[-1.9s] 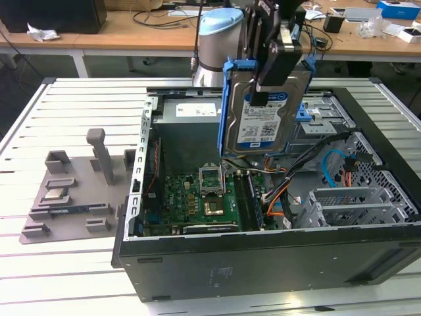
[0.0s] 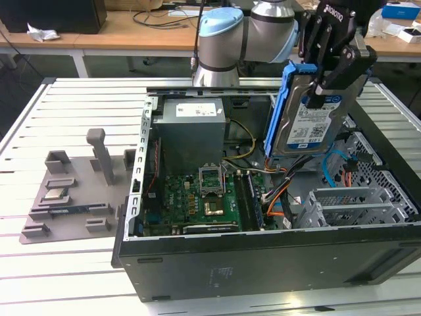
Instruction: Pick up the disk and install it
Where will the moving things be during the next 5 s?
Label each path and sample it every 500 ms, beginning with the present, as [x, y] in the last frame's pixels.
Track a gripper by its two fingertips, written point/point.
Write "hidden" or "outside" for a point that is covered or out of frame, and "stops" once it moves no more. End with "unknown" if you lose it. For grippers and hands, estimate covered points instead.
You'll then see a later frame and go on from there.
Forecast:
hard disk in blue caddy: [314, 110] [313, 113] [309, 118] [312, 127] [318, 140] [323, 142] [329, 145] [337, 145] [343, 143] [349, 143] [355, 144]
gripper: [307, 99]/[315, 110] [306, 101]/[313, 113] [298, 103]/[305, 115] [302, 112]/[309, 125] [308, 126]/[316, 140] [313, 132]/[321, 147] [320, 132]/[329, 147] [329, 133]/[338, 147] [332, 130]/[341, 144] [341, 130]/[350, 144] [351, 130]/[361, 145]

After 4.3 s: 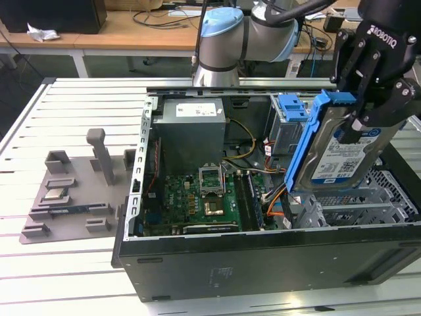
hard disk in blue caddy: [346, 142] [353, 144] [359, 145] [366, 147] [372, 148] [377, 150] [380, 149] [380, 149] [379, 150] [379, 151] [375, 155]
gripper: [336, 130]/[345, 144] [350, 130]/[360, 144] [352, 133]/[363, 148] [358, 136]/[369, 152] [371, 137]/[382, 152] [373, 138]/[384, 153] [377, 138]/[387, 153] [377, 138]/[387, 153] [377, 138]/[387, 153] [376, 140]/[387, 155] [375, 141]/[385, 156]

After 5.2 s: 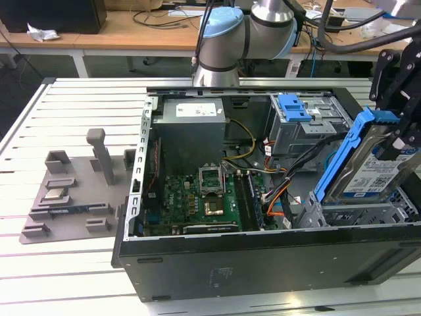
hard disk in blue caddy: [374, 157] [368, 165] [364, 171] [361, 176] [355, 187] [349, 199] [343, 210] stops
gripper: [372, 145]/[382, 160] [366, 153]/[376, 168] [362, 160]/[371, 175] [358, 165]/[367, 179] [358, 165]/[366, 180] [357, 163]/[368, 182] [360, 170]/[363, 175] [362, 173]/[362, 173] [366, 170]/[366, 170] [366, 161]/[366, 162] [366, 156]/[366, 157]

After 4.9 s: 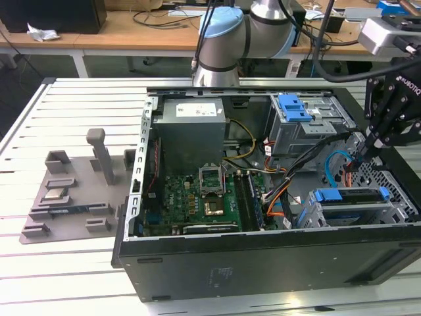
gripper: [366, 157]/[367, 157] [366, 156]/[366, 156] [366, 150]/[366, 150] [365, 149]/[366, 152] [362, 146]/[370, 157] [363, 149]/[371, 160] [359, 153]/[367, 164] [359, 154]/[367, 165] [362, 158]/[364, 161] stops

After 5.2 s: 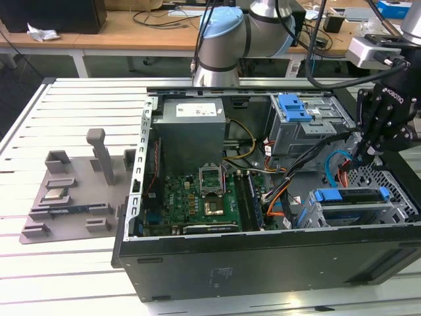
multicolored power cable with black connector: [349, 169] [351, 172] [352, 174] [353, 177] [354, 180] stops
gripper: [360, 162]/[362, 165] [365, 175]/[368, 178] [367, 182]/[369, 185] [366, 184]/[368, 187] [366, 186]/[368, 189] [365, 187]/[367, 190] [365, 188]/[367, 191] [364, 189]/[366, 193] [363, 188]/[367, 195] [366, 183]/[371, 190] [375, 176]/[375, 176]

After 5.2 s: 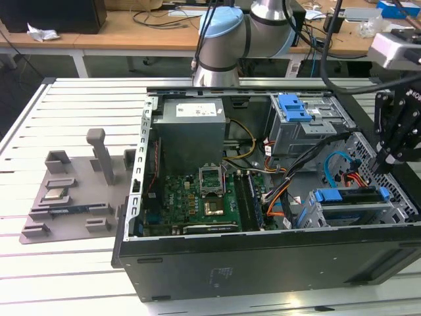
gripper: [378, 172]/[378, 173] [381, 168]/[381, 168] [381, 168]/[382, 168] [380, 166]/[383, 170] [378, 163]/[385, 173] [369, 160]/[377, 170] [355, 162]/[362, 172] [353, 164]/[360, 173] [355, 167]/[357, 171] [355, 168]/[357, 171] [356, 175]/[358, 178]

